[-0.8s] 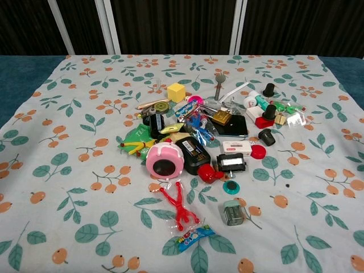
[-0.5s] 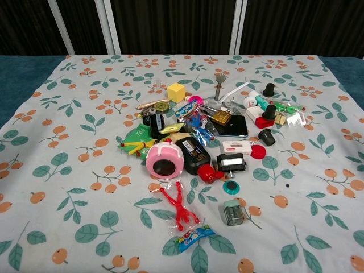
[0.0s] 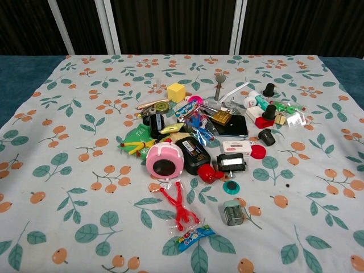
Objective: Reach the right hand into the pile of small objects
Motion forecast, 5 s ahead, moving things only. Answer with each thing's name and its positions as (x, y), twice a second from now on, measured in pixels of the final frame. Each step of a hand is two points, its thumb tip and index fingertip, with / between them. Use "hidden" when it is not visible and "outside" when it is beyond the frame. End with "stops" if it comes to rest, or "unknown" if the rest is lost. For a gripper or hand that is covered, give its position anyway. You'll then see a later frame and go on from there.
black rubber finger cap: (270, 112) (270, 112) (270, 112) (270, 112) (270, 112) (270, 112) (270, 112) (269, 112) (267, 113) (266, 98) (278, 55)
right robot hand: outside outside outside (337, 112)/(317, 78) (297, 113)/(284, 93) (281, 118)/(269, 100) (273, 119)/(262, 104) (272, 119)/(264, 107) (270, 119)/(263, 110) (269, 102)/(262, 94) (283, 59)/(274, 52)

